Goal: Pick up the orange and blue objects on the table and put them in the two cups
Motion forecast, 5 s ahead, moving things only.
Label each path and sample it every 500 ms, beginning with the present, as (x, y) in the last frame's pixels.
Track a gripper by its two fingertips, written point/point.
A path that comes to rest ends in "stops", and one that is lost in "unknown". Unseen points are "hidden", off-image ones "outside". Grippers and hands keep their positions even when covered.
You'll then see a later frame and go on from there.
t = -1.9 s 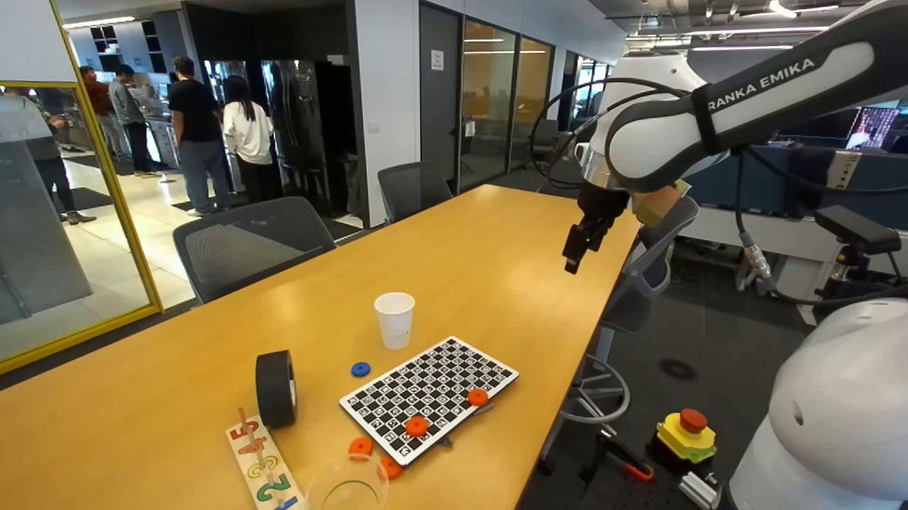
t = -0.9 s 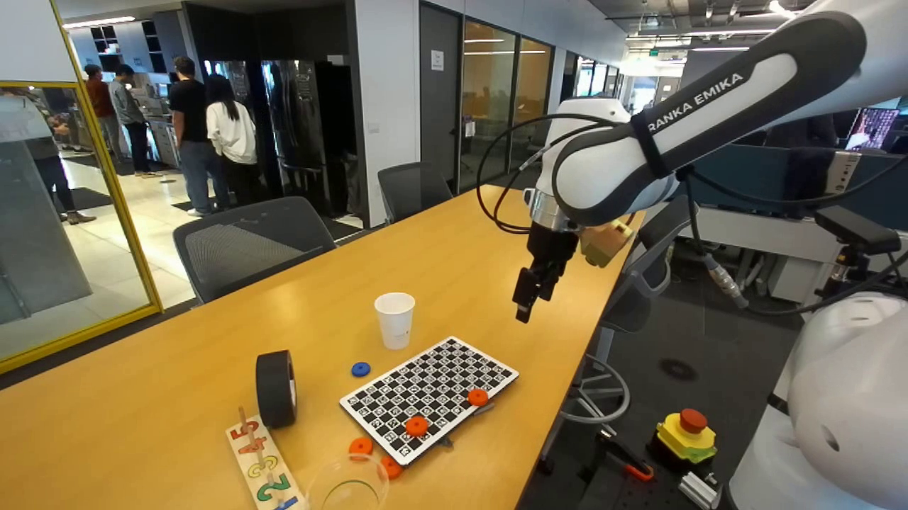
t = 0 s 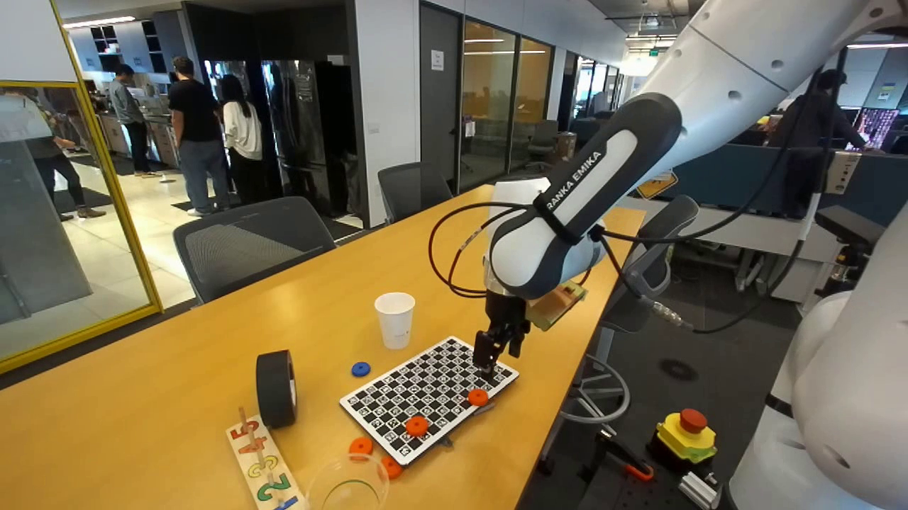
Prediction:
orange ring: (478, 398) (478, 398) (478, 398) (478, 398) (478, 398) (478, 397) (478, 395) (465, 381) (427, 377) (392, 406) (368, 440)
gripper: (513, 356)/(489, 379) (498, 365)/(474, 389) (492, 375)/(466, 397) (490, 379)/(463, 401) (492, 382)/(464, 404) (490, 388)/(466, 406) (482, 390)/(468, 400) (471, 376)/(457, 387) (429, 368)/(416, 382) (389, 392)/(377, 414) (362, 431)/(353, 459)

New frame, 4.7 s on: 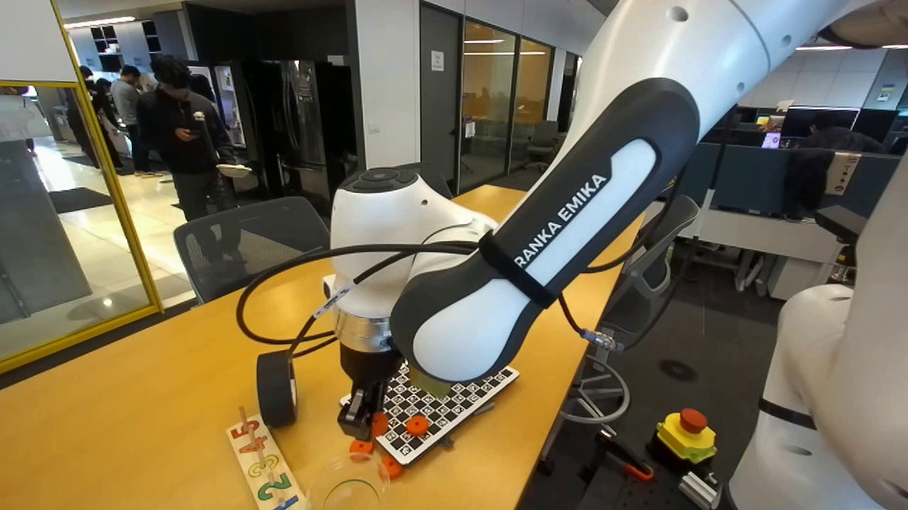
orange ring: (376, 422) (361, 455) (355, 473) hidden hidden hidden hidden hidden hidden hidden hidden
gripper: (374, 411)/(364, 436) (355, 444)/(346, 475) (347, 460)/(342, 493) (345, 458)/(341, 506) (357, 413)/(359, 476) (372, 393)/(389, 445) (381, 392)/(406, 436) (378, 412)/(407, 452) (375, 433)/(406, 473) (377, 448)/(408, 486) (376, 447)/(406, 484)

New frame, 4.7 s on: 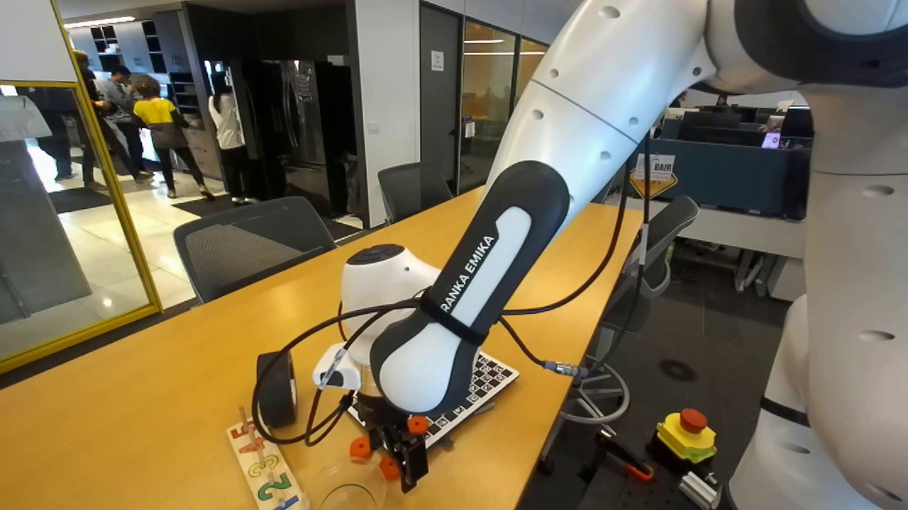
gripper: (377, 449)/(408, 486) (374, 446)/(404, 482) (371, 452)/(404, 486) (370, 454)/(403, 487) (370, 454)/(403, 487) (370, 454)/(404, 487) (374, 455)/(407, 489) (377, 457)/(411, 491) (378, 462)/(397, 482) (378, 461)/(393, 477) (367, 467)/(382, 484)

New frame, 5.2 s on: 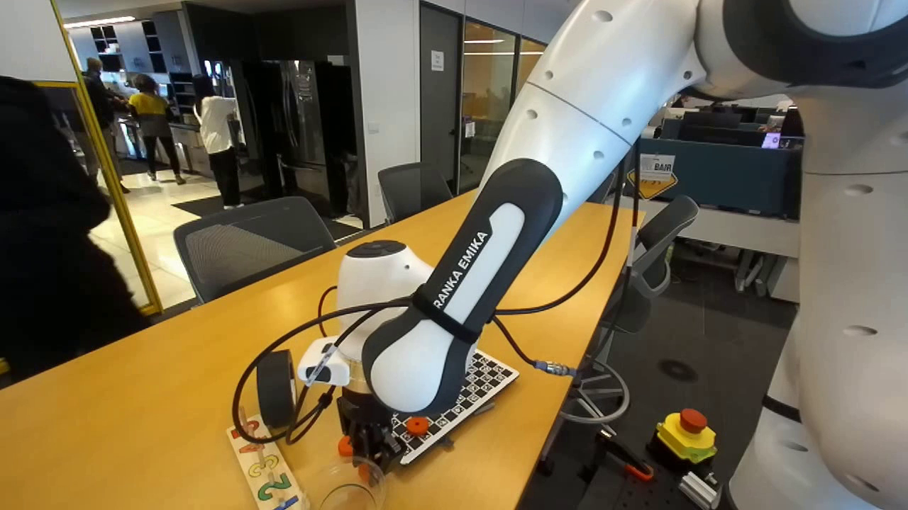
orange ring: (369, 470) (358, 431) (354, 427) (348, 449) (348, 479) (354, 504) hidden hidden hidden hidden hidden
gripper: (360, 464)/(375, 482) (350, 423)/(362, 443) (348, 399)/(359, 422) (337, 436)/(349, 463) (335, 464)/(346, 493) (331, 473)/(344, 508) (345, 409)/(362, 464) (352, 347)/(371, 392) (341, 368)/(366, 407) (333, 401)/(363, 437) (327, 423)/(360, 456)

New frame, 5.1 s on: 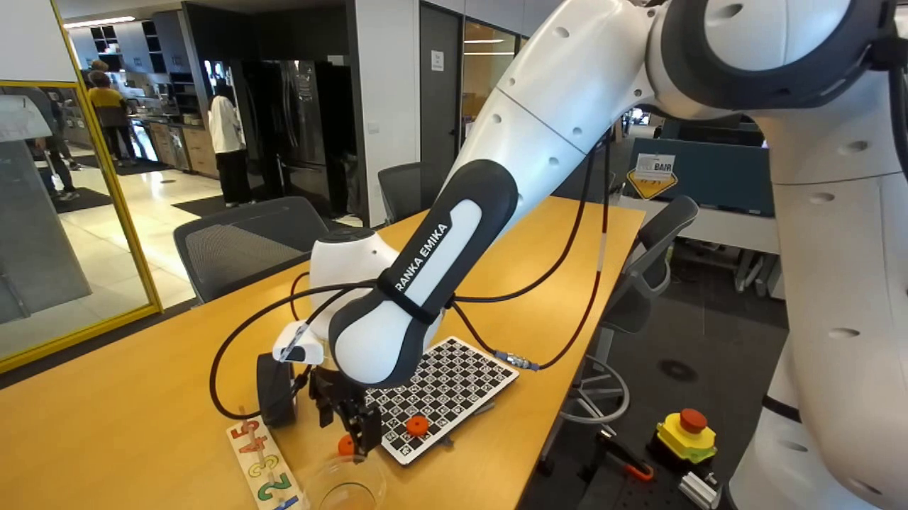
orange ring: (349, 446) (349, 446) (349, 446) (349, 446) (349, 446) (346, 444) (341, 442) (332, 429) hidden (335, 482) (338, 490)
gripper: (327, 425)/(359, 457) (328, 432)/(361, 461) (329, 435)/(363, 463) (331, 436)/(364, 463) (335, 433)/(367, 460) (337, 438)/(354, 452) (337, 438)/(351, 451) (322, 422)/(333, 439) (327, 412)/(335, 433) (322, 451)/(328, 480) (329, 481)/outside

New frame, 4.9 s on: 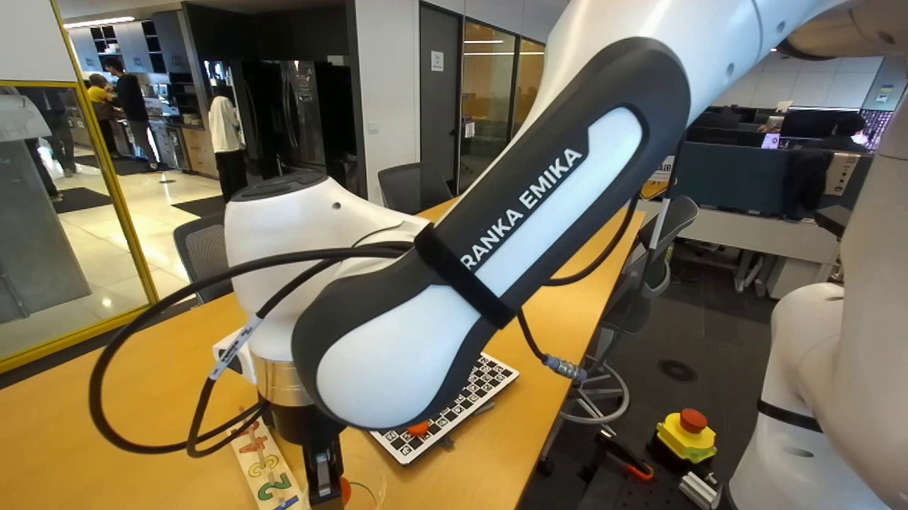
gripper: (328, 480)/outside (334, 476)/(337, 508) (346, 413)/(340, 474) (383, 367)/(362, 416) (421, 374)/(389, 412) (439, 399)/(403, 433) (439, 410)/(402, 442) (431, 412)/(393, 443) (431, 413)/(393, 444) (419, 424)/(401, 438) (415, 424)/(398, 438)

